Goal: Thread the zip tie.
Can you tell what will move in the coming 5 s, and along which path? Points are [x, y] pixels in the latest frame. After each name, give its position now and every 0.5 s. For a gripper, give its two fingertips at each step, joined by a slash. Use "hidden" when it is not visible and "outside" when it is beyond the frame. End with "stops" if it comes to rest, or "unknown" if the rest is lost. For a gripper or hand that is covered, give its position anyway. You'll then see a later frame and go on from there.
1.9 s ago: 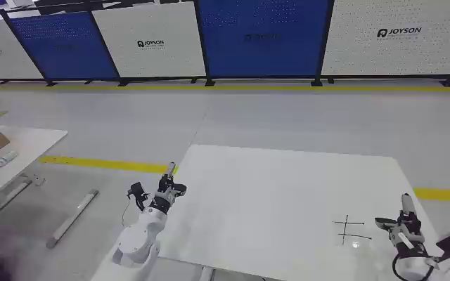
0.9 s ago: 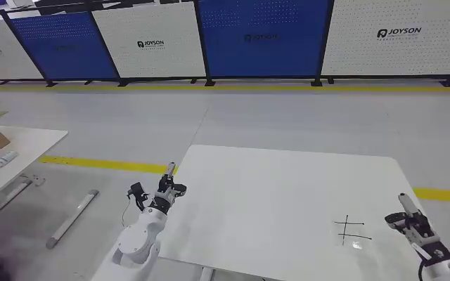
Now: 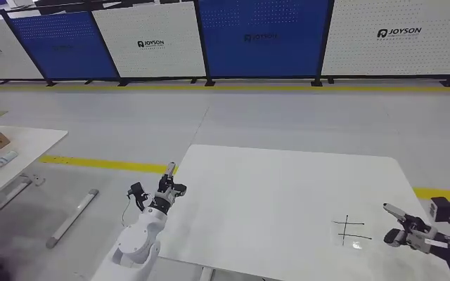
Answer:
black zip tie: [355, 236] [355, 236] [355, 236] [355, 236] [355, 236] [355, 236] [355, 236] [355, 236] [359, 233] [357, 231] [347, 231]
robot's right gripper: [385, 204]/[385, 236] [386, 204]/[385, 235] [378, 220]/[386, 247] [377, 219]/[384, 245] [367, 226]/[378, 247] [366, 224]/[377, 245] [364, 232]/[369, 241] [366, 236]/[368, 240] [368, 237]/[368, 237] [365, 233]/[365, 234] [357, 233]/[357, 233]

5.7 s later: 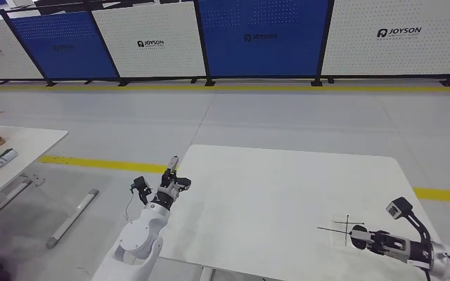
black zip tie: [335, 230] [335, 230] [319, 226] [305, 217] [291, 209] [286, 210] [272, 207] stops
robot's left gripper: [185, 179]/[175, 155] [225, 186]/[225, 162] [226, 194]/[234, 175] [232, 203]/[245, 186] [248, 217]/[254, 196] [251, 216]/[257, 195] [264, 218]/[268, 195] [267, 217]/[271, 195] [268, 213]/[273, 191] [269, 212]/[274, 191] [274, 210]/[277, 197]
robot's right gripper: [349, 234]/[349, 234] [349, 234]/[349, 234] [333, 229]/[333, 229] [312, 223]/[312, 223] [302, 212]/[302, 212] [298, 214]/[297, 215] [283, 211]/[283, 212] stops

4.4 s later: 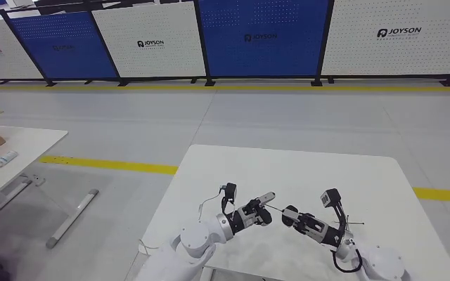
black zip tie: [270, 207] [270, 207] [270, 206] [270, 205] [268, 203] [262, 201] [257, 193] [253, 181] [252, 182] [253, 194] [252, 192]
robot's left gripper: [269, 213]/[274, 192] [272, 212]/[276, 196] [276, 207]/[277, 200] [278, 204]/[278, 204] [277, 204]/[277, 204] [264, 197]/[264, 196] [262, 192]/[262, 192] [260, 173]/[260, 173] [259, 177]/[259, 177] [259, 192]/[259, 192] [259, 192]/[259, 192]
robot's right gripper: [281, 211]/[281, 211] [281, 211]/[281, 211] [281, 211]/[281, 211] [281, 211]/[281, 211] [283, 208]/[282, 212] [312, 206]/[299, 219] stops

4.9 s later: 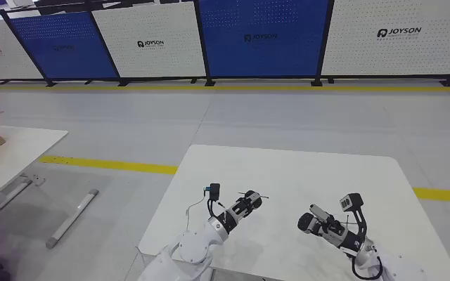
black zip tie: [253, 195] [248, 184] [248, 185] [251, 195] [255, 196] [256, 197] [256, 204] stops
robot's left gripper: [259, 192]/[259, 192] [256, 177]/[256, 176] [251, 180]/[251, 180] [260, 197]/[260, 197] [261, 195]/[261, 195] [263, 191]/[263, 191] [263, 202]/[263, 202] stops
robot's right gripper: [312, 206]/[299, 219] [312, 206]/[299, 219] [312, 206]/[299, 219] [312, 206]/[299, 219] [312, 206]/[299, 219] [312, 206]/[299, 219] [312, 206]/[299, 219] [310, 205]/[302, 218] [321, 206]/[331, 220] [320, 206]/[331, 220] [327, 206]/[355, 216]

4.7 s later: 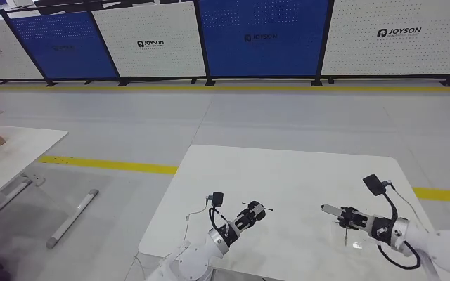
robot's right gripper: [322, 207]/[340, 216] [325, 204]/[354, 215] [324, 213]/[359, 222] [324, 215]/[359, 223] [324, 218]/[363, 225] [328, 220]/[366, 227] [341, 227]/[362, 232] [339, 227]/[355, 230] [341, 229]/[350, 231] [339, 231]/[349, 232] [344, 230]/[345, 230]

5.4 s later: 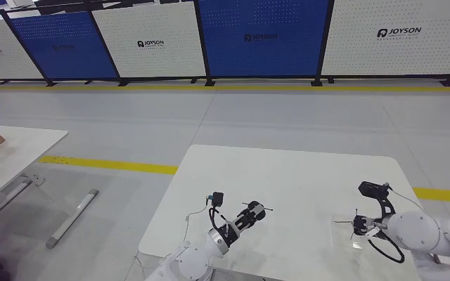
black zip tie: [257, 207] [257, 207] [257, 207] [262, 208] [266, 209] [266, 209] [267, 211] [265, 211] [265, 211] [266, 209] [269, 207]
black zip tie: [354, 224] [356, 221] [356, 206] [358, 207] [359, 209] [361, 208] [356, 213] [356, 213] [346, 214] [334, 219] [327, 221]
robot's left gripper: [263, 204]/[264, 204] [263, 204]/[264, 204] [263, 204]/[264, 204] [264, 203]/[264, 203] [273, 207]/[274, 207] [273, 207]/[273, 207] [274, 209]/[274, 209] [272, 210]/[272, 210] [272, 210]/[272, 210] [272, 207]/[272, 208] [275, 206]/[276, 206]
robot's right gripper: [352, 225]/[353, 225] [354, 221]/[354, 221] [352, 203]/[353, 204] [352, 204]/[353, 204] [356, 205]/[356, 205] [357, 204]/[358, 204] [353, 208]/[353, 208] [353, 208]/[353, 208] [344, 209]/[344, 209] [334, 212]/[334, 212] [323, 216]/[323, 216]

